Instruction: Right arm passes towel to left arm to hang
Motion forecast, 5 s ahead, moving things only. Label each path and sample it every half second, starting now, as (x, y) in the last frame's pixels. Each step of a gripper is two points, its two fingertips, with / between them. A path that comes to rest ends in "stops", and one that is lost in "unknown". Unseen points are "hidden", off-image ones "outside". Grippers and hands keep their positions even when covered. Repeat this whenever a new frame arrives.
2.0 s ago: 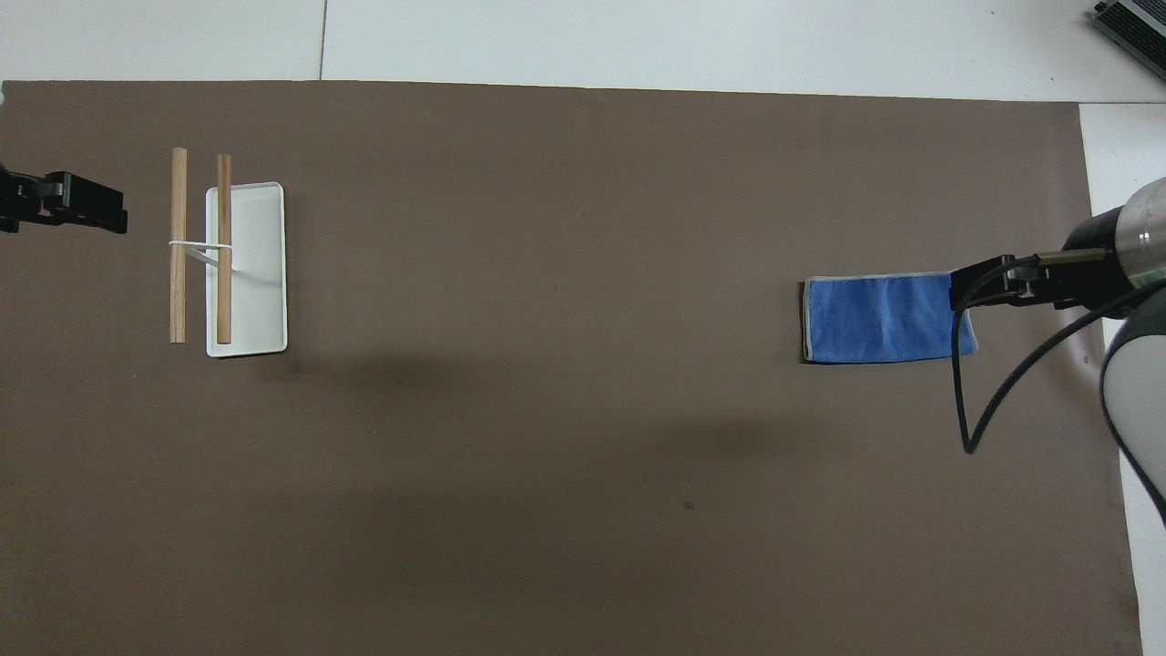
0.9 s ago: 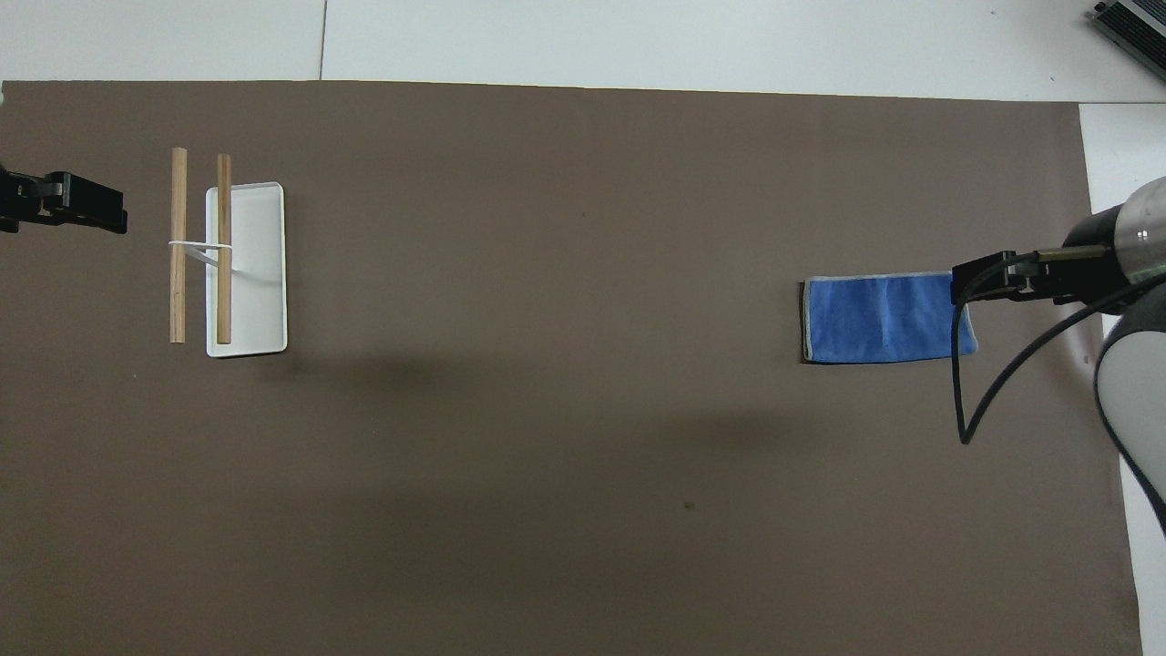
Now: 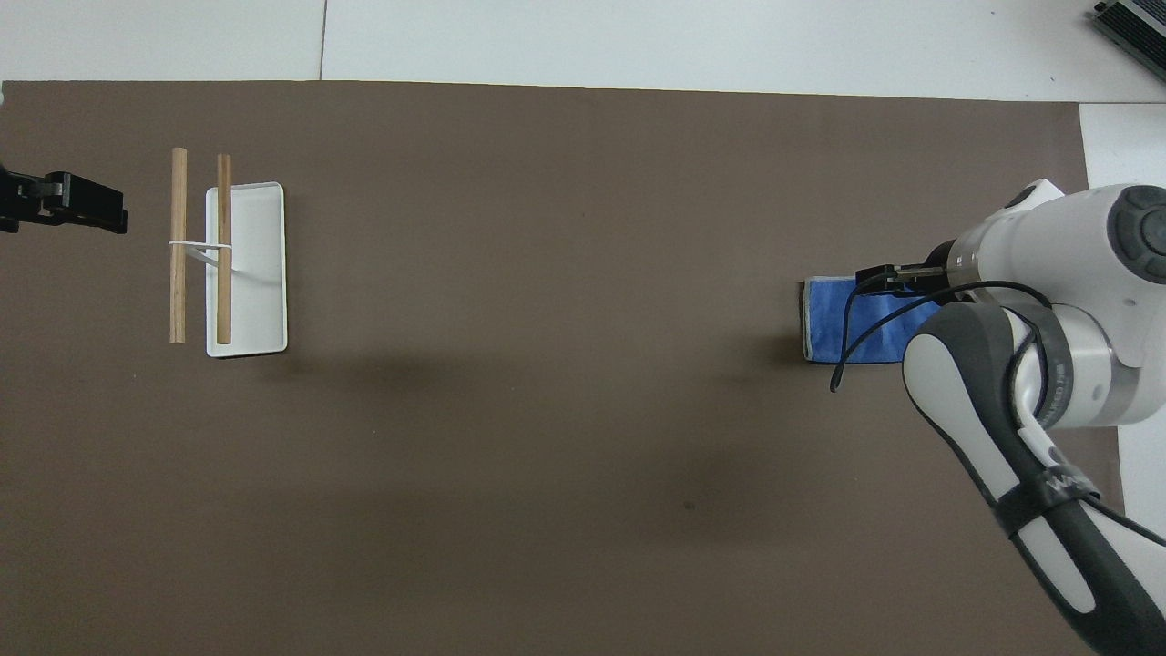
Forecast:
blue towel: (887, 319) (887, 319) (887, 319) (887, 319) (883, 315) (855, 306) (767, 282) (661, 266) (573, 263) (530, 270) (530, 270)
robot's left gripper: (115, 220)/(13, 220) (115, 220)/(13, 220) (115, 220)/(13, 220) (115, 220)/(13, 220) (115, 220)/(13, 220) (115, 220)/(13, 220) (115, 220)/(13, 220) (118, 220)/(16, 220) (189, 219)/(110, 246) (317, 211)/(262, 272) (418, 221)/(390, 298)
robot's right gripper: (934, 287)/(863, 287) (917, 304)/(854, 305) (914, 318)/(853, 319) (912, 321)/(851, 322) (886, 320)/(865, 321) (856, 310)/(854, 310) (781, 283)/(779, 282) (675, 259)/(673, 258) (570, 252)/(568, 250) (549, 259)/(547, 256) (549, 259)/(547, 257)

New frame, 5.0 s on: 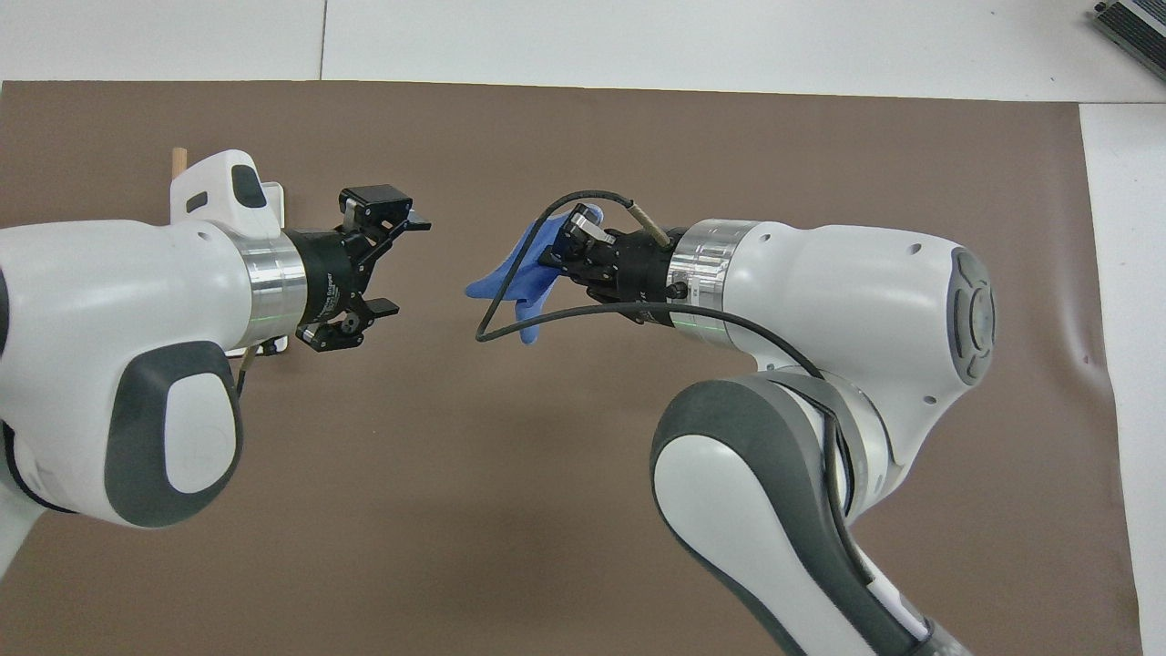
blue towel: (530, 270) (537, 275) (537, 278) (537, 279) (536, 279) (509, 299) (397, 273) (300, 237) (235, 229) (247, 238) (221, 222)
robot's left gripper: (420, 221)/(392, 299) (493, 255)/(476, 337) (502, 243)/(500, 331) (507, 239)/(511, 318) (508, 274)/(508, 278) (490, 265)/(489, 267) (386, 221)/(386, 223) (233, 183)/(232, 184) (186, 172)/(185, 173) (235, 182)/(234, 183) (166, 174)/(165, 175)
robot's right gripper: (549, 259)/(547, 257) (560, 263)/(558, 261) (561, 266)/(559, 264) (561, 266)/(559, 264) (561, 267)/(559, 264) (567, 276)/(559, 266) (671, 303)/(611, 263) (795, 321)/(714, 296) (858, 306)/(773, 297) (884, 303)/(799, 293) (902, 300)/(818, 287)

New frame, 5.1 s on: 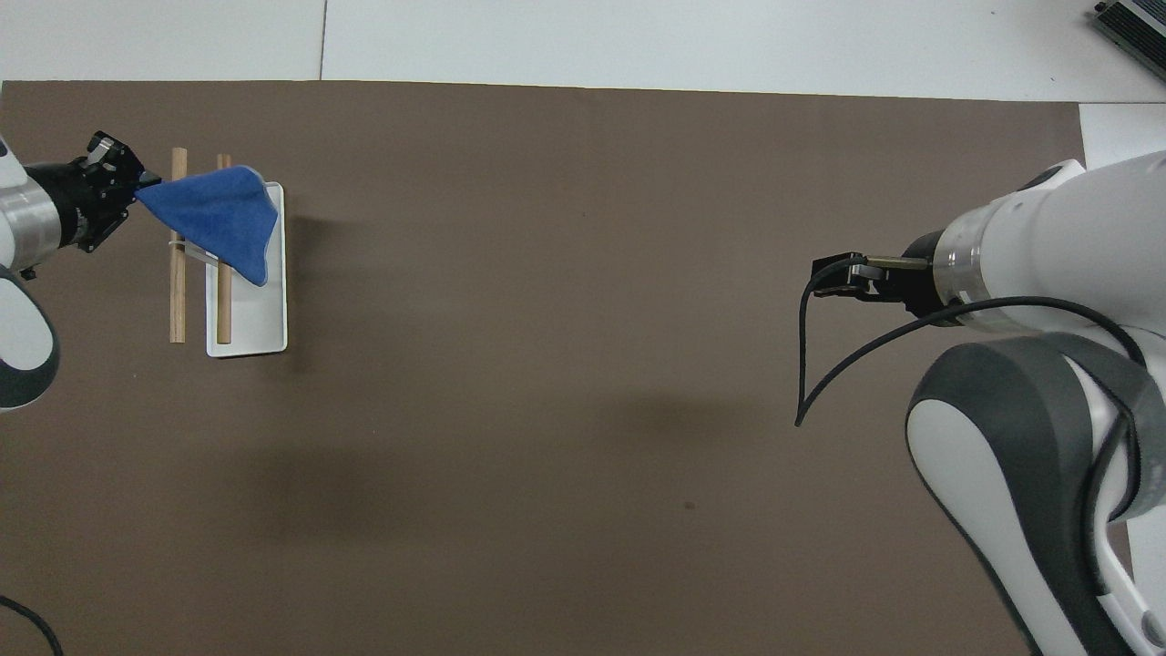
blue towel: (217, 219) (189, 221) (187, 231) (198, 234) (206, 235) (219, 235) stops
robot's left gripper: (140, 175)/(140, 177) (62, 185)/(62, 187) (91, 227)/(91, 229) (113, 253)/(112, 254) (120, 248)/(108, 270) (112, 238)/(64, 282) (63, 224)/outside (60, 240)/outside (75, 253)/outside (74, 253)/outside (66, 224)/outside
robot's right gripper: (906, 299)/(822, 286) (986, 297)/(895, 286) (1057, 306)/(955, 294) (1056, 314)/(954, 304) (1060, 312)/(960, 308) (1044, 319)/(947, 314) (1053, 319)/(956, 312) (1137, 327)/(1040, 308) (1140, 328)/(1045, 308) (1049, 321)/(953, 314) (1033, 320)/(937, 317)

